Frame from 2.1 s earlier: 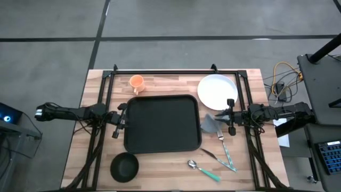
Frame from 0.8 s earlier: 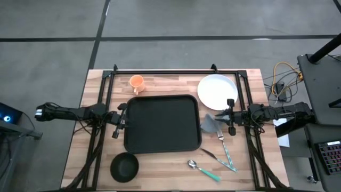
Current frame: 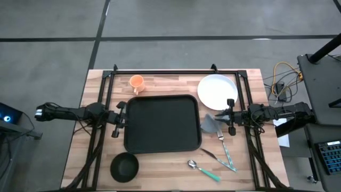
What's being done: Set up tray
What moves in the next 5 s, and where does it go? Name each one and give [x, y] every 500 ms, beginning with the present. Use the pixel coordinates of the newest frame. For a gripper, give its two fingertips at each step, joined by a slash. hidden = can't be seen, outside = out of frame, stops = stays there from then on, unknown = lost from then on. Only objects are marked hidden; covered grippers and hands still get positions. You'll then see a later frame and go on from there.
robot's left gripper: [136, 123]/[135, 123] [122, 111]/[123, 112] [121, 86]/[122, 87] [134, 90]/[134, 91] [130, 82]/[131, 83] [131, 83]/[132, 84] [124, 78]/[129, 82] [126, 79]/[131, 82] [135, 81]/[139, 85] stops

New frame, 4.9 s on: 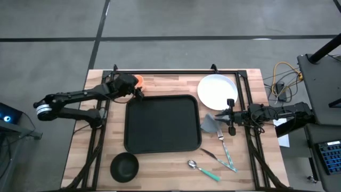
orange mug: [137, 84] [137, 84] [137, 84] [137, 83] [135, 83] [135, 84] [136, 91] [136, 96] [136, 100] [135, 103] [135, 104]
robot's left gripper: [136, 82]/[140, 86] [138, 81]/[142, 85] [137, 82]/[141, 86] [136, 83]/[140, 87] [138, 85]/[138, 86] [138, 85]/[138, 85] [141, 92]/[141, 92] [136, 100]/[136, 100] [138, 105]/[138, 105] stops

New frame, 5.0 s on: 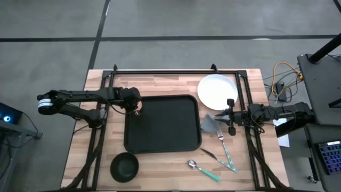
robot's left gripper: [137, 105]/[137, 105] [137, 105]/[137, 105] [138, 105]/[138, 105] [137, 105]/[138, 105] [136, 104]/[138, 108] [136, 103]/[138, 109] [140, 98]/[142, 104] [142, 101]/[144, 107] [145, 114]/[145, 121] [143, 128]/[140, 135] [138, 141]/[134, 148]

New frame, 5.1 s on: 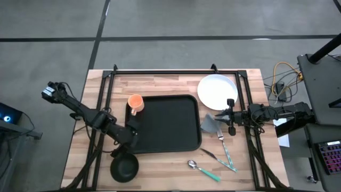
robot's left gripper: [139, 143]/[134, 150] [145, 140]/[141, 147] [144, 144]/[140, 152] [139, 145]/[134, 152] [128, 140]/[122, 147] [121, 140]/[115, 146] stops
robot's right gripper: [214, 119]/[214, 117] [214, 119]/[214, 117] [214, 119]/[214, 117] [214, 119]/[214, 117] [214, 119]/[214, 117] [214, 119]/[214, 117] [215, 118]/[215, 116] [217, 116]/[216, 114] [217, 115]/[217, 113] [215, 110]/[216, 106] [215, 110]/[217, 104]

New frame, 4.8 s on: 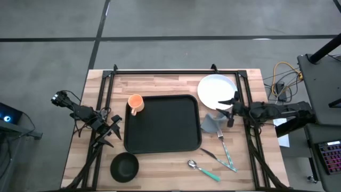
white plate: [217, 92] [217, 92] [217, 92] [217, 92] [218, 91] [218, 91] [213, 88] [202, 89] [190, 99] [178, 112] [167, 123]
robot's right gripper: [216, 109]/[218, 103] [213, 108]/[215, 103] [207, 107]/[209, 102] [204, 108]/[207, 104] [206, 106]/[208, 103] [207, 105]/[207, 105] [205, 103]/[205, 103] [198, 106]/[198, 106] [191, 120]/[191, 120] [189, 129]/[189, 129] [180, 139]/[180, 139]

